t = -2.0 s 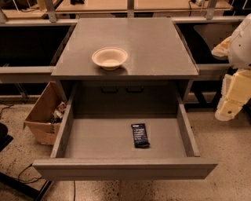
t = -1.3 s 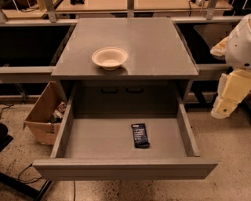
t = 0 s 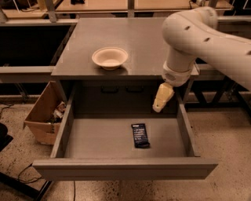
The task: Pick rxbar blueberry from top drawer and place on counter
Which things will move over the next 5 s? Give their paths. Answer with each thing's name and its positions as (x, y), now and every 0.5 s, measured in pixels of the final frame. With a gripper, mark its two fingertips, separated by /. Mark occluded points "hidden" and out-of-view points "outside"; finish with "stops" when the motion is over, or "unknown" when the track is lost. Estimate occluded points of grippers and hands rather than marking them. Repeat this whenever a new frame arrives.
dark blue rxbar snack bar: (140, 136) (140, 136) (140, 136) (140, 136) (140, 136) (140, 136) (140, 136) (141, 135) (143, 133) (145, 132) (146, 132)
robot gripper with yellow fingers: (156, 110)/(176, 92) (149, 116)/(173, 100) (143, 122)/(170, 107) (136, 128)/(166, 114) (132, 132)/(161, 119) (130, 137)/(158, 124) (128, 143)/(156, 127) (127, 145)/(153, 129) (134, 140)/(152, 129) (139, 136)/(150, 129) (140, 136)/(150, 129)

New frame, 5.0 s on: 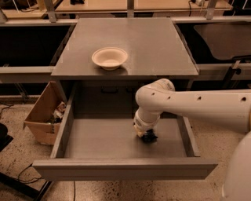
dark blue rxbar snack bar: (146, 132) (150, 111) (152, 86) (149, 71) (145, 50) (140, 48) (130, 39) (123, 30) (118, 27) (122, 31) (125, 37)
robot gripper with yellow fingers: (140, 136)/(150, 129) (144, 115)/(152, 109) (146, 91)/(153, 84) (145, 74)/(152, 68) (140, 53)/(147, 47) (136, 51)/(143, 45) (126, 42)/(133, 37) (119, 32)/(126, 27) (113, 31)/(122, 26) (117, 34)/(126, 30) (120, 39)/(129, 35)

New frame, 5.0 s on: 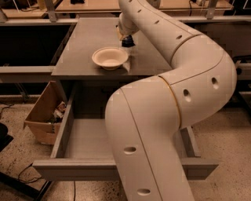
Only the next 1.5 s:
dark blue rxbar snack bar: (125, 37) (125, 41) (124, 45) (124, 47)
robot gripper with yellow fingers: (120, 39)/(129, 35) (117, 40)/(133, 34) (115, 41)/(136, 33) (113, 42)/(138, 32)

